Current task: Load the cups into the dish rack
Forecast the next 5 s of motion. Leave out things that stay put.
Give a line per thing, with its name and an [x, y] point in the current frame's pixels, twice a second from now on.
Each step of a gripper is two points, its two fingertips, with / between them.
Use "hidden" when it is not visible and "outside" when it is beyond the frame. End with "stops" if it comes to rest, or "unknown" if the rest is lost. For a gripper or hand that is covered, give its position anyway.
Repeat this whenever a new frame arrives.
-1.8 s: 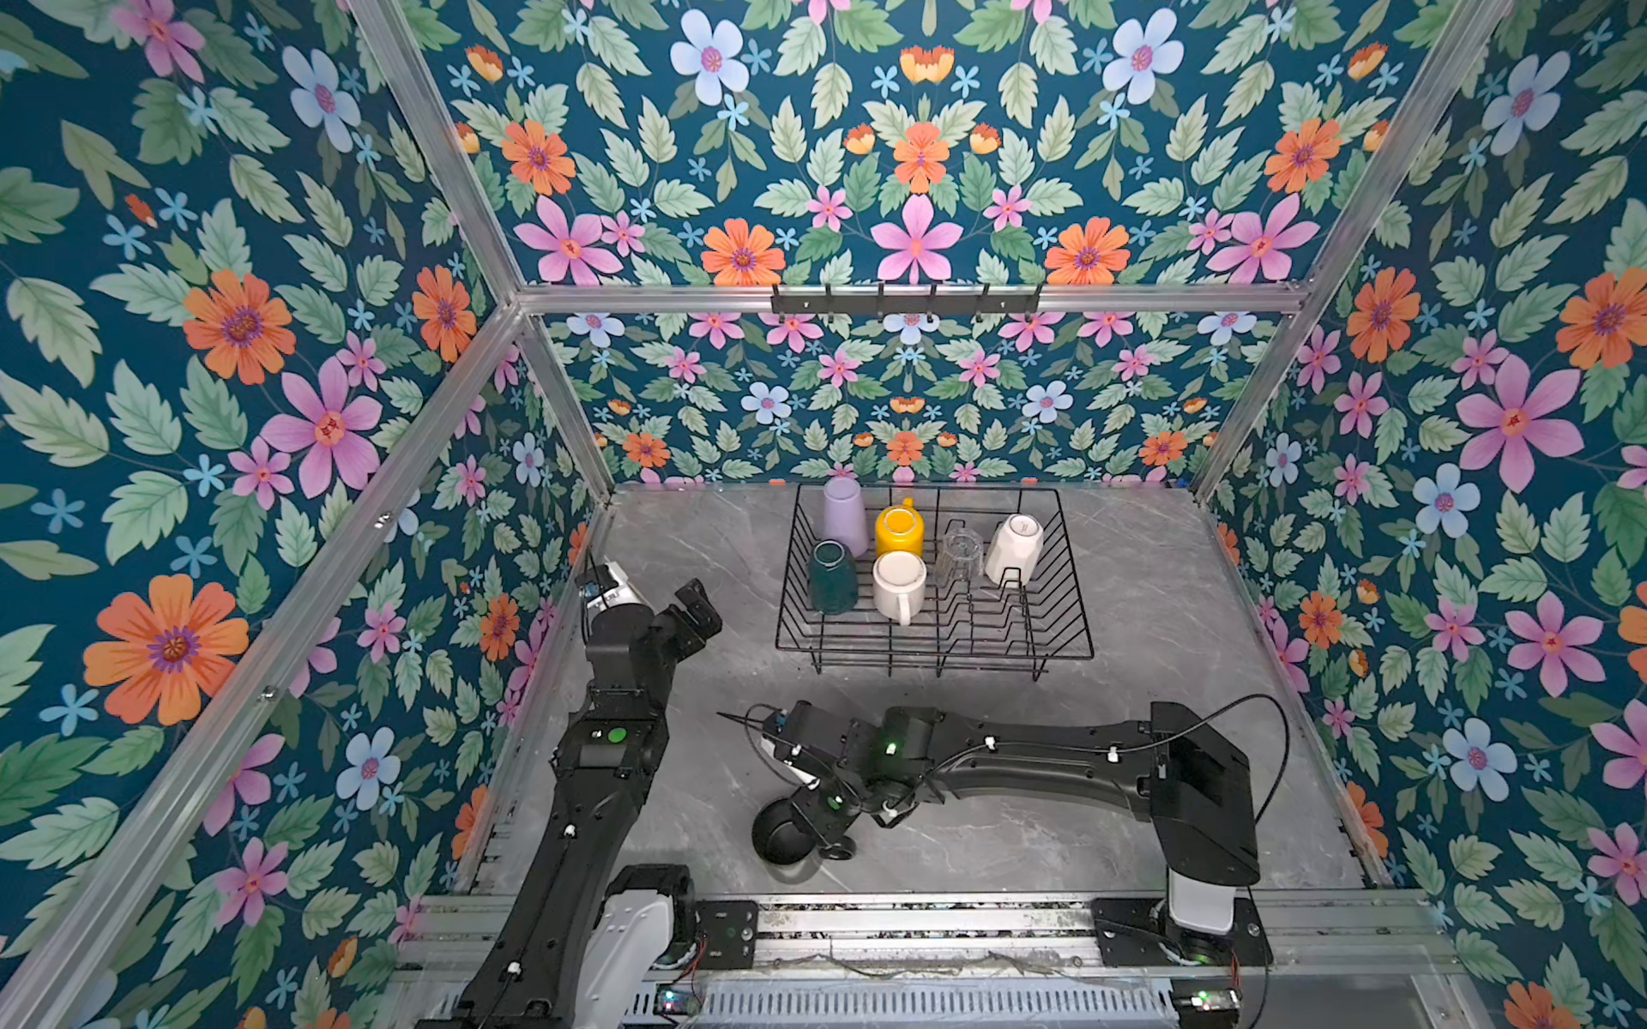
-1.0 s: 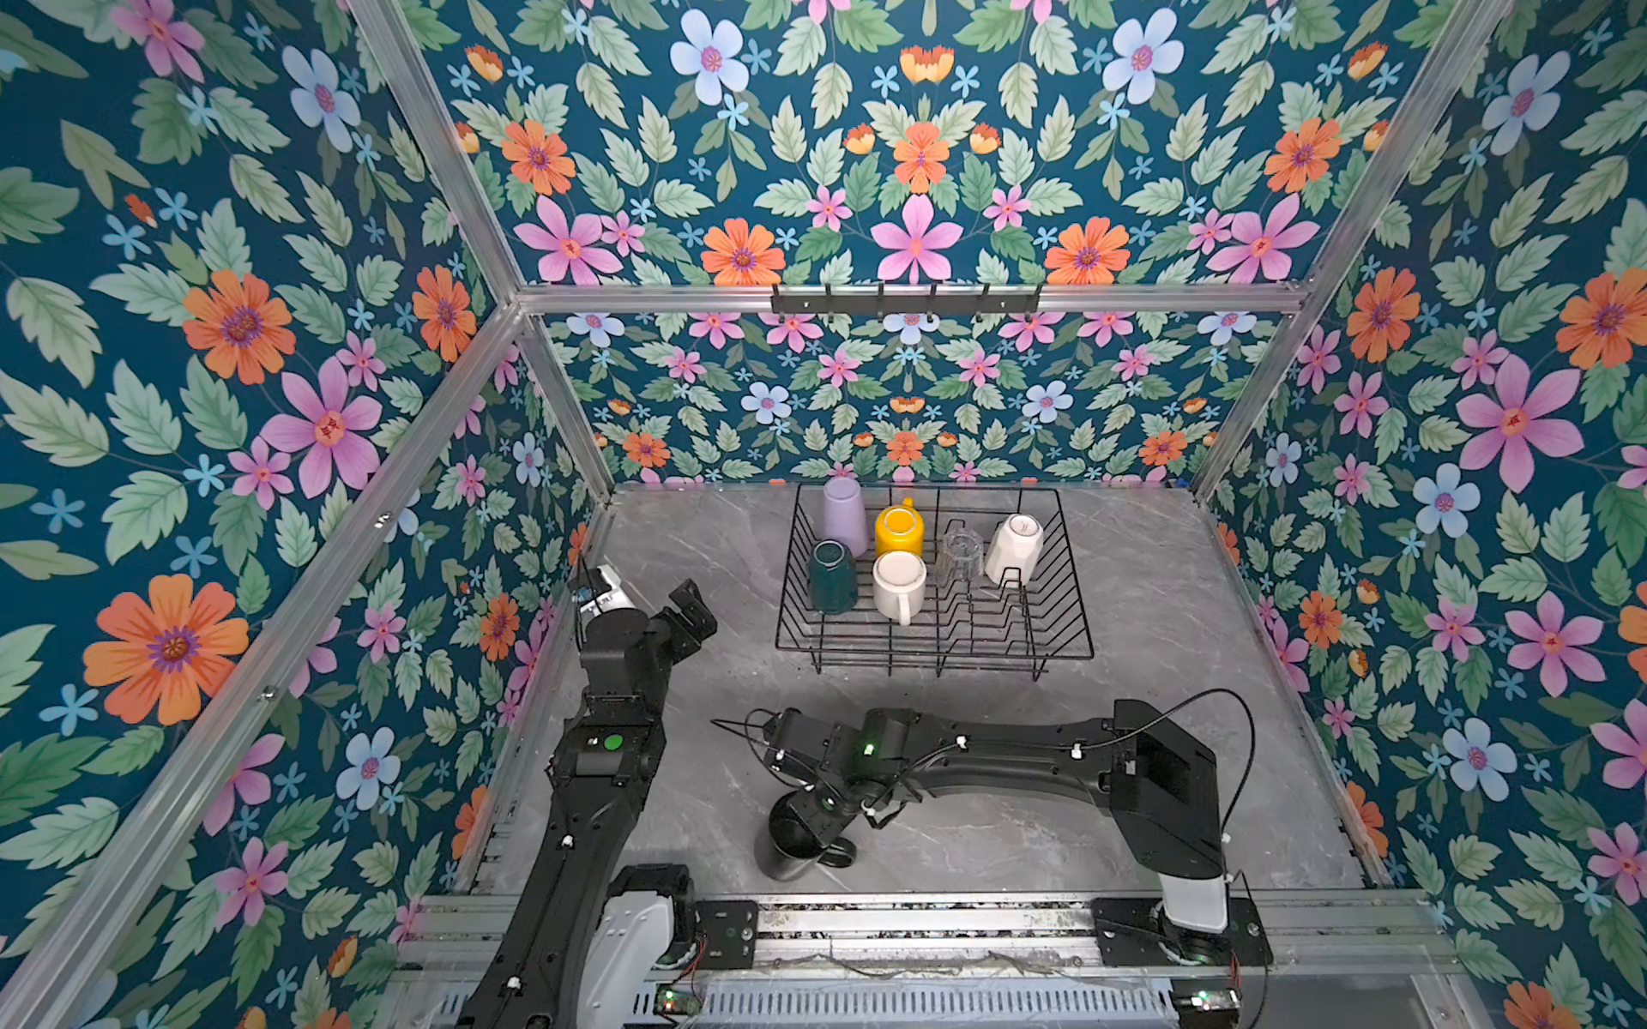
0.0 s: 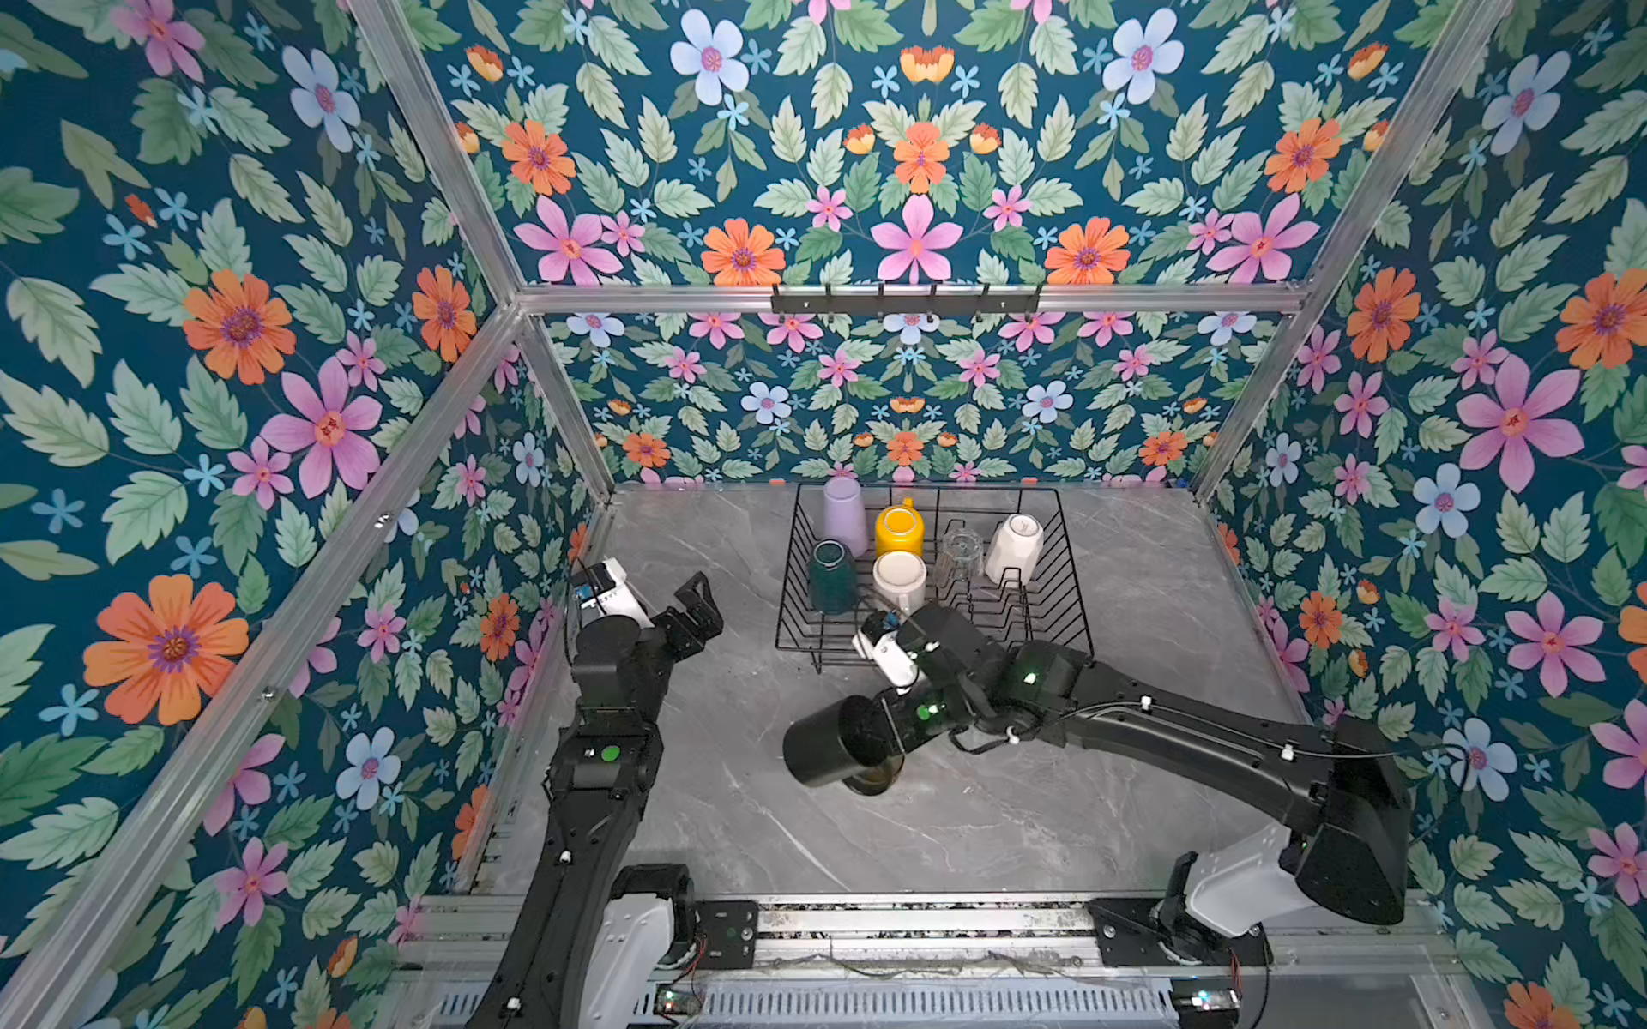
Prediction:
black mug: [836, 741] [883, 671] [929, 602] [925, 612] [910, 622] [893, 626] [882, 625] [879, 627] [876, 622] [878, 594] [858, 575]
robot's left gripper: [646, 605]/[704, 577] [736, 566]/[779, 587] [843, 573]/[870, 623] [868, 579]/[894, 630] [884, 586]/[903, 643] [894, 594]/[911, 652] [900, 599]/[912, 652] [900, 601]/[911, 651] [892, 601]/[907, 652] [880, 571]/[909, 615] [847, 554]/[889, 585]
robot's right gripper: [861, 727]/[866, 726] [939, 631]/[941, 633] [947, 605]/[948, 606] [943, 612]/[944, 612] [920, 622]/[921, 623] [899, 623]/[900, 623] [889, 622]/[889, 622] [887, 622]/[887, 622] [892, 615]/[892, 616] [954, 593]/[967, 600] [993, 602]/[1031, 604]

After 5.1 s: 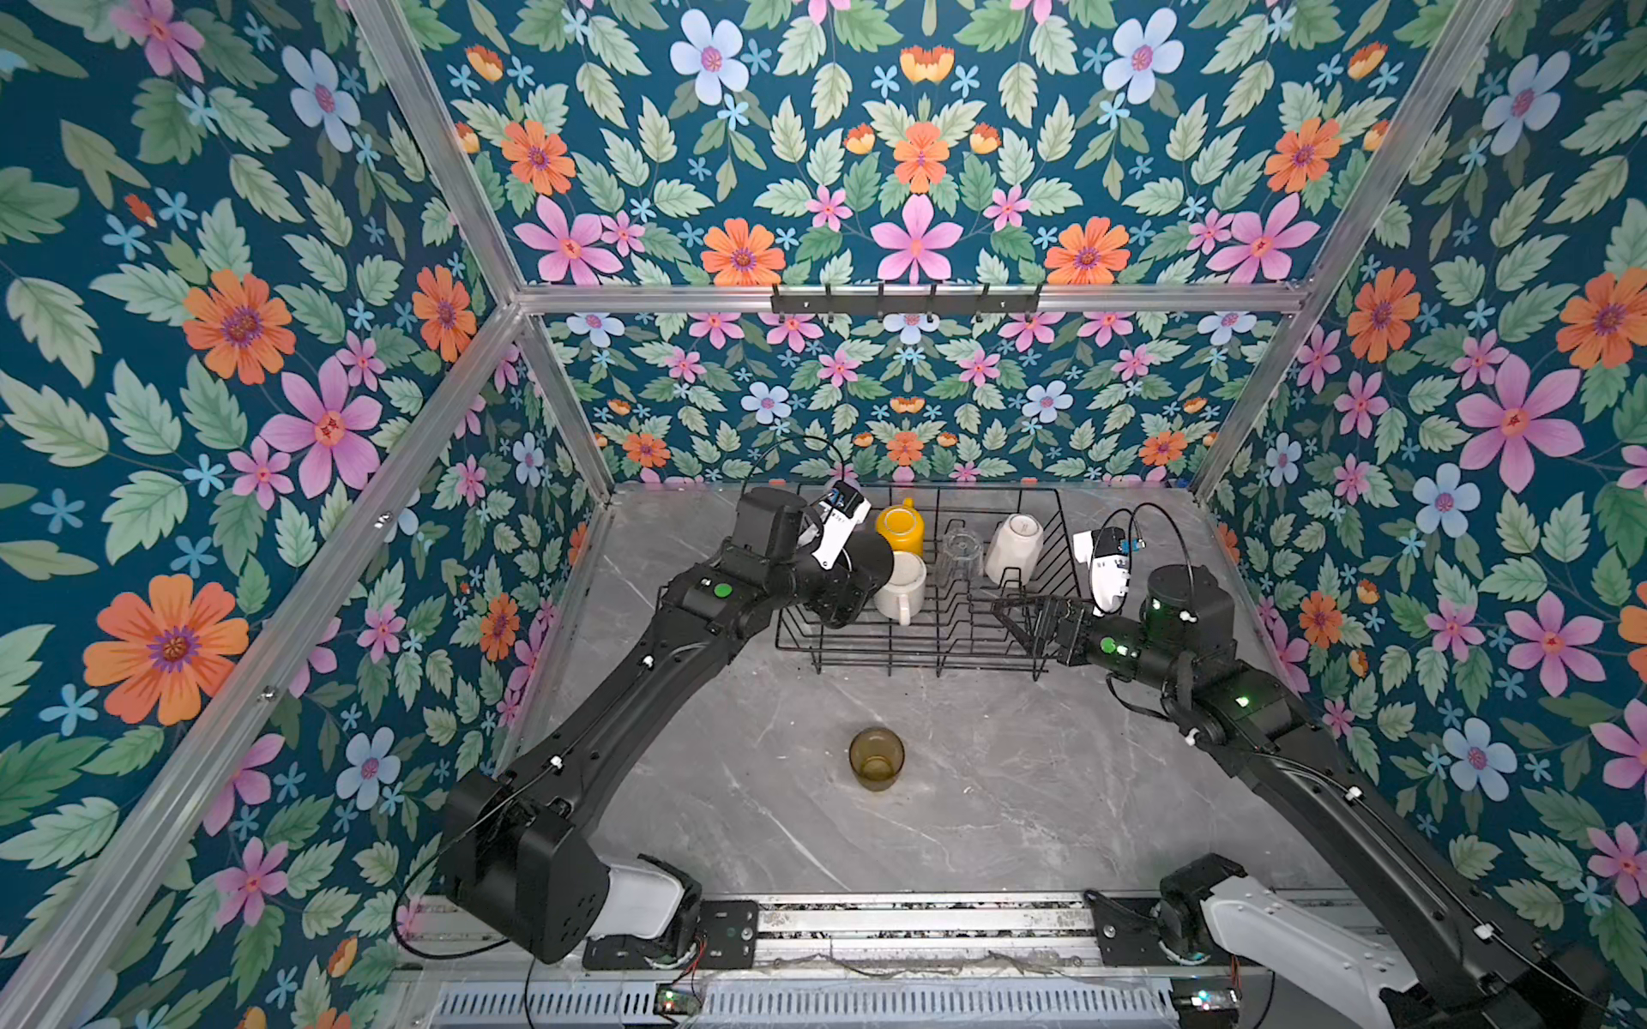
black mug: [854, 571] [848, 578] [847, 589] [849, 600] [847, 606] stops
robot's left gripper: [839, 552]/[883, 582] [832, 556]/[875, 584] [833, 573]/[874, 600] [836, 585]/[875, 612] [835, 597]/[872, 624] [828, 603]/[865, 630] stops

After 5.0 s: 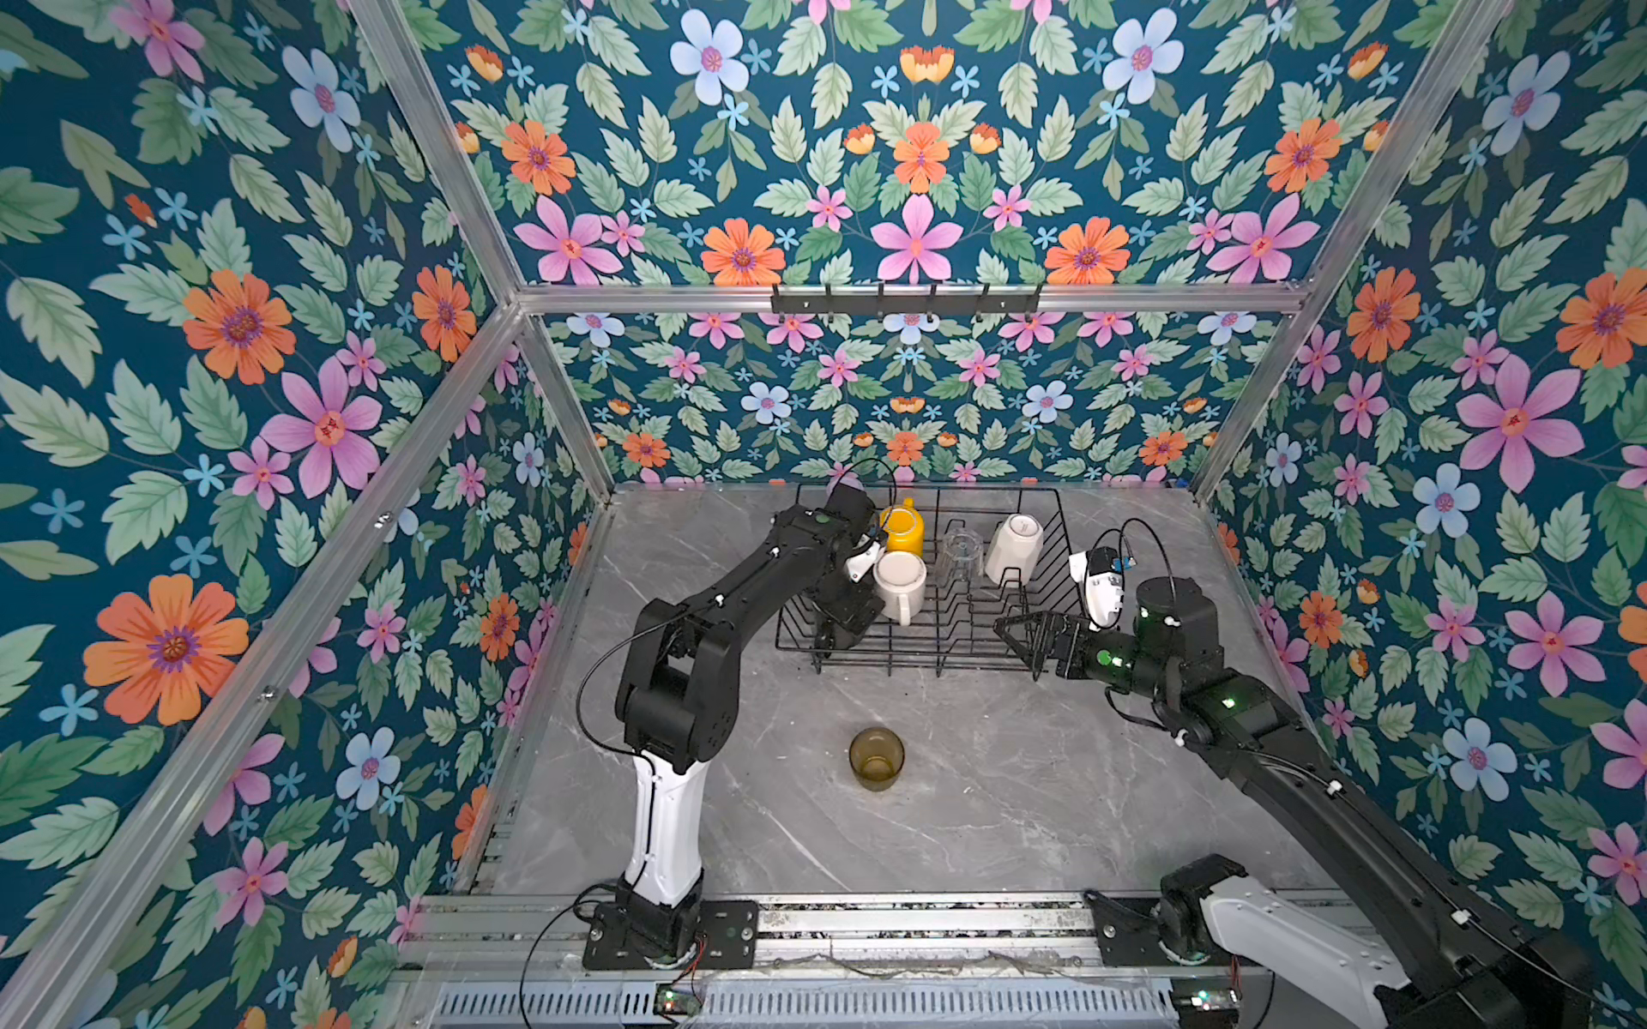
amber glass cup: [878, 756] [878, 756] [878, 756] [878, 756] [878, 756] [878, 756] [878, 756] [880, 746] [885, 677] [922, 654] [939, 646]
robot's left gripper: [819, 595]/[866, 628] [816, 564]/[868, 595] [780, 574]/[844, 593] [772, 691]/[826, 694] [811, 755]/[865, 761] [832, 757]/[878, 762] [855, 760]/[869, 762] [862, 744]/[865, 745] [867, 668]/[870, 669] [914, 633]/[916, 634] [928, 631]/[928, 632]
robot's right gripper: [996, 624]/[1036, 630] [997, 624]/[1037, 630] [999, 620]/[1041, 625] [1004, 620]/[1051, 626] [1012, 631]/[1061, 636] [1019, 643]/[1067, 648] [1017, 648]/[1066, 654] [1010, 644]/[1057, 651] [999, 625]/[1036, 629] [999, 628]/[1017, 618] [981, 629]/[990, 618]

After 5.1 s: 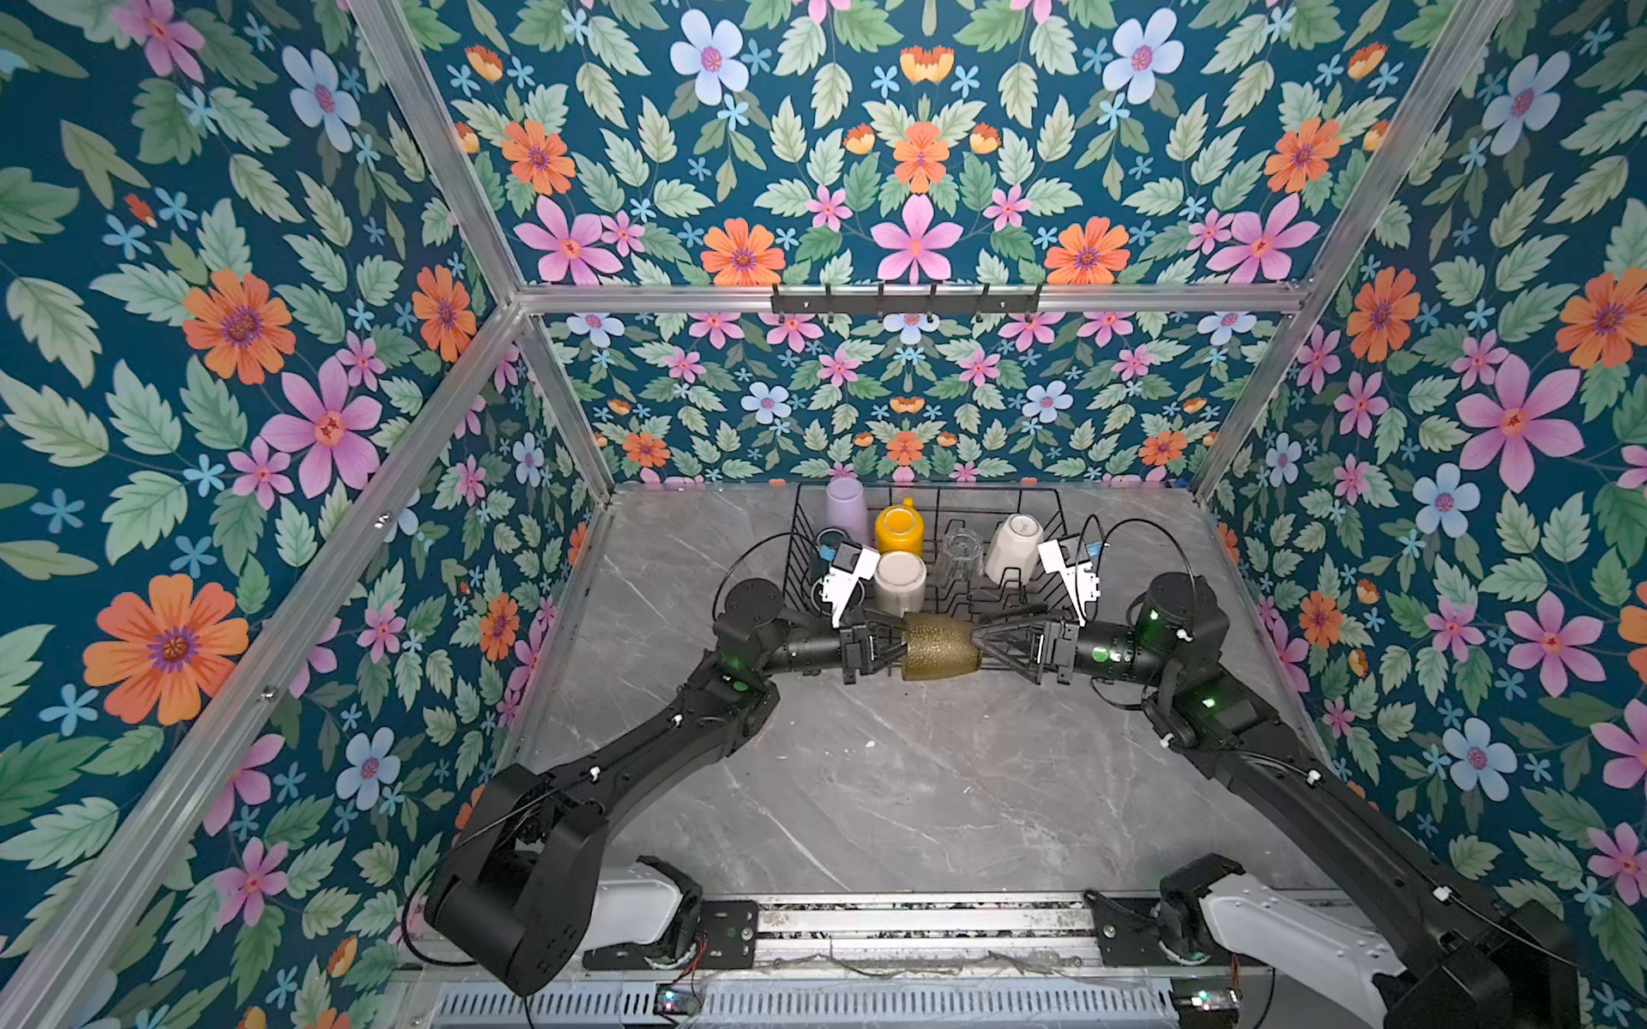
amber glass cup: [939, 646] [939, 646] [937, 646] [934, 646] [942, 638] [984, 613] [1021, 590] [1025, 584] [1021, 592] [1018, 604] [1014, 612]
robot's left gripper: [928, 630]/[929, 632] [928, 630]/[929, 631] [929, 631]/[929, 632] [929, 630]/[929, 631] [929, 623]/[932, 630] [909, 609]/[929, 637] [804, 575]/[863, 592] [708, 597]/[780, 593] [700, 602]/[773, 596] stops
robot's right gripper: [973, 634]/[980, 620] [938, 645]/[942, 631] [929, 650]/[931, 638] [928, 649]/[929, 639] [934, 639]/[939, 630] [973, 614]/[984, 609] [1020, 592]/[1055, 589] [1009, 584]/[1050, 574] [1005, 600]/[1044, 587] [1002, 614]/[1039, 601] [999, 622]/[1035, 609]

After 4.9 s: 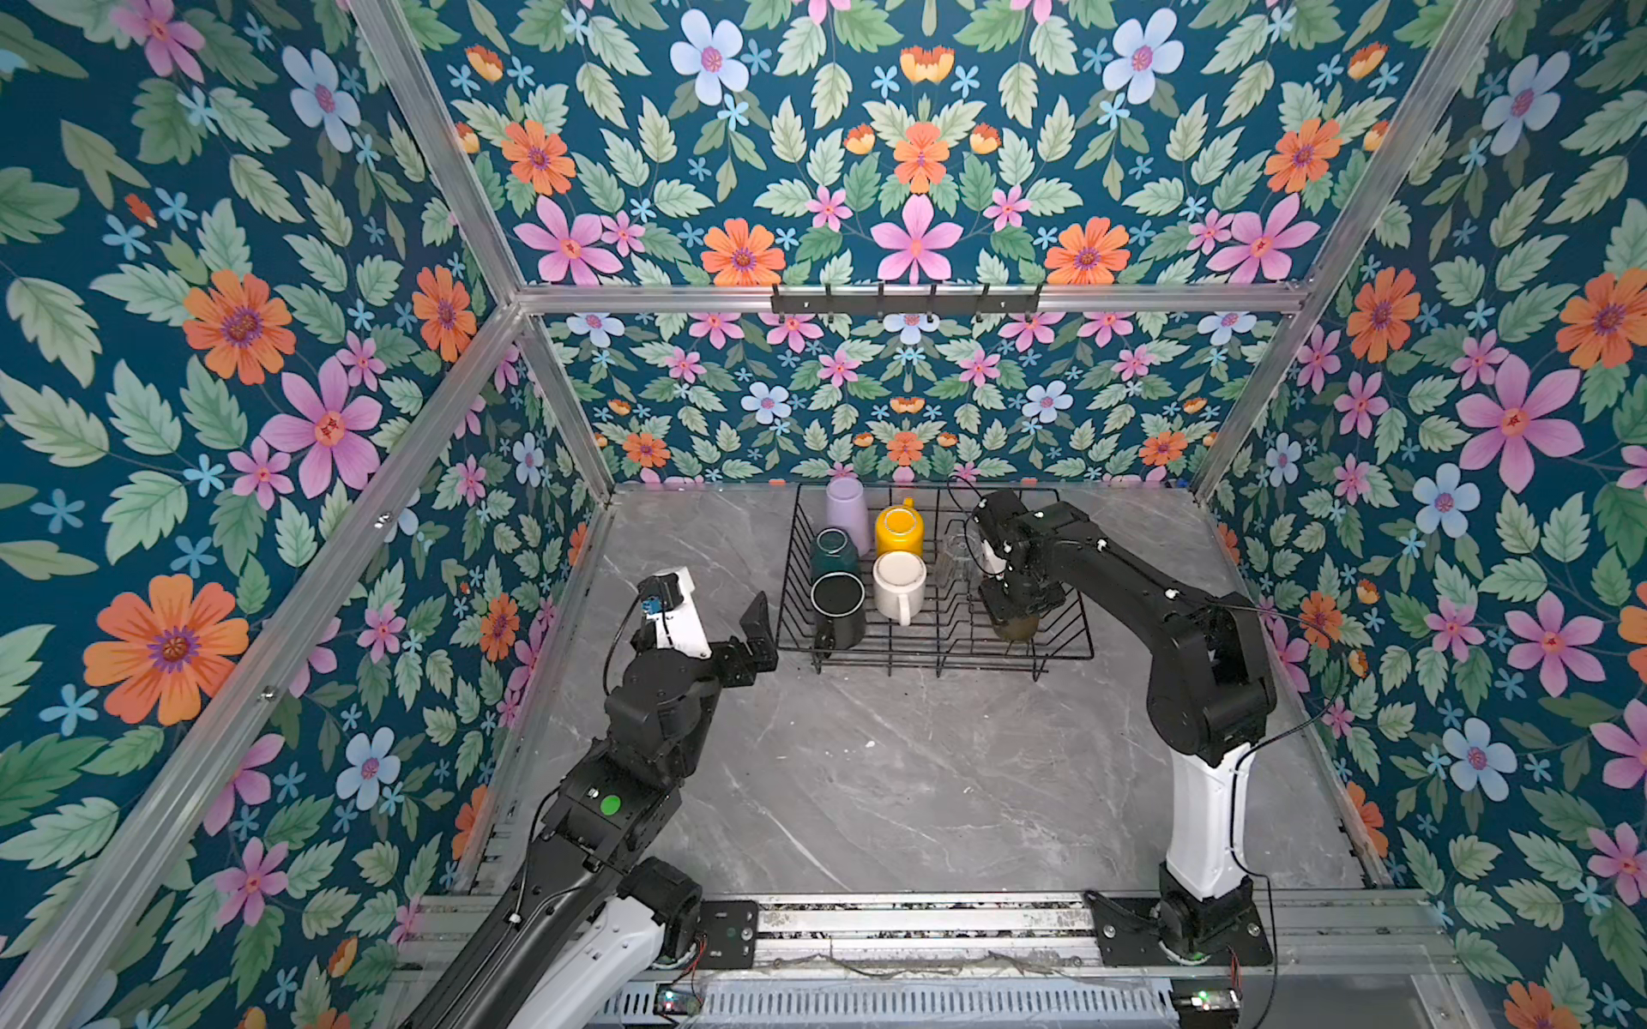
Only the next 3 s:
robot's left gripper: [692, 605]/[766, 597] [689, 605]/[764, 598] [676, 602]/[753, 593] [616, 621]/[691, 599] [616, 674]/[682, 653] [632, 641]/[697, 625] [636, 631]/[701, 617]
robot's right gripper: [999, 622]/[1036, 608] [990, 620]/[1037, 605] [1009, 597]/[1072, 586] [1087, 603]/[1155, 610] [1106, 632]/[1172, 643] stops

